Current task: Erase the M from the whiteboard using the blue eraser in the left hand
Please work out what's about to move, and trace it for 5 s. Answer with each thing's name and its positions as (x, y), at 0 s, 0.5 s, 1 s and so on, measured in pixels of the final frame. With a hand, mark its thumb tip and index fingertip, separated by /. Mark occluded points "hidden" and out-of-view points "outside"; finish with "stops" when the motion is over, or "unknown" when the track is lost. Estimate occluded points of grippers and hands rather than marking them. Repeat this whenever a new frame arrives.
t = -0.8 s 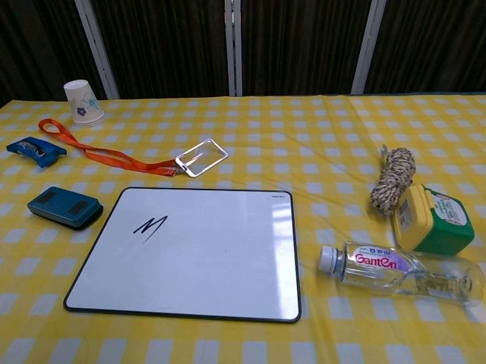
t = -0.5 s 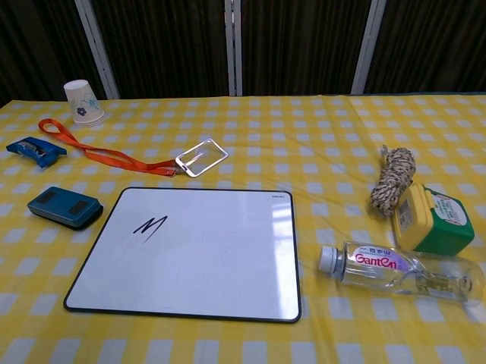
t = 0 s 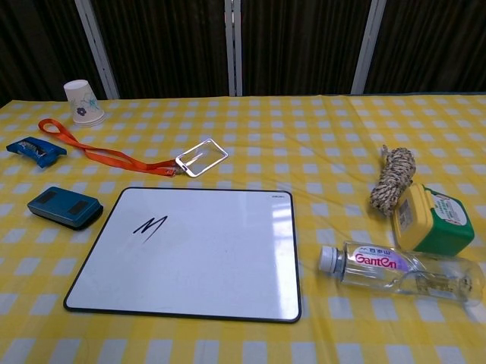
blue whiteboard eraser: (65, 208) (65, 208) (65, 208) (65, 208) (67, 206) (82, 191) (123, 191) (178, 220) (186, 232) (134, 215) (144, 219)
five-fingered robot hand: outside outside (23, 222)/(69, 172) (49, 220)/(89, 183) (61, 220)/(92, 190) (79, 206)/(102, 177) (121, 208)/(142, 176) (177, 239)/(197, 204) (188, 251)/(208, 217) (137, 232)/(156, 201) (148, 237)/(166, 206)

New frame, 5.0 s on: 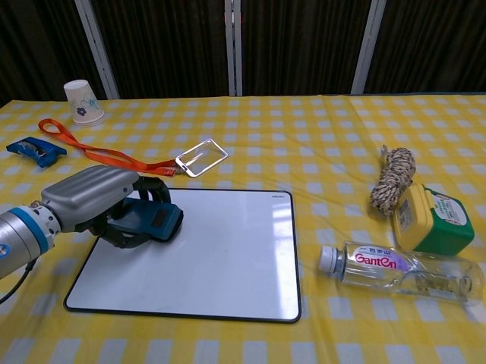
blue whiteboard eraser: (144, 219) (170, 226) (175, 224) (174, 216) (210, 223) (193, 215) (197, 215) (197, 218) (178, 234) (128, 221) (46, 162)
five-fingered robot hand: (148, 237)/(166, 206) (173, 245)/(192, 212) (178, 242)/(197, 209) (178, 233)/(195, 202) (214, 241)/(231, 209) (197, 234)/(214, 202) (201, 232)/(217, 200) (202, 236)/(218, 204) (182, 254)/(200, 220) (131, 240)/(150, 206) (54, 180)/(70, 144)

